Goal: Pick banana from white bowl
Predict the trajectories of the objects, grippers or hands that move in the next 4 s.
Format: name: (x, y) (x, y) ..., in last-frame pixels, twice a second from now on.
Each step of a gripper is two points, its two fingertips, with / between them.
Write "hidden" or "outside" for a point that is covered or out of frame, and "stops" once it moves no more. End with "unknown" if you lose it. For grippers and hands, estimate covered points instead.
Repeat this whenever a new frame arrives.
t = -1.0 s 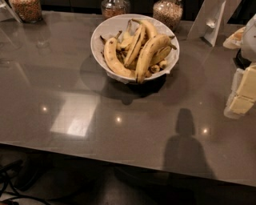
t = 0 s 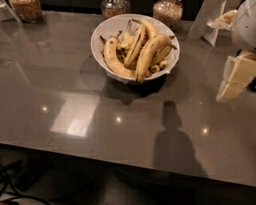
robot gripper: (207, 24)/(220, 100) (193, 9)/(209, 86) (178, 2)/(203, 78) (160, 2)/(194, 68) (151, 11)/(180, 60) (146, 25)/(164, 53) (144, 31)/(158, 52) (145, 35)/(159, 53) (148, 40)/(158, 52)

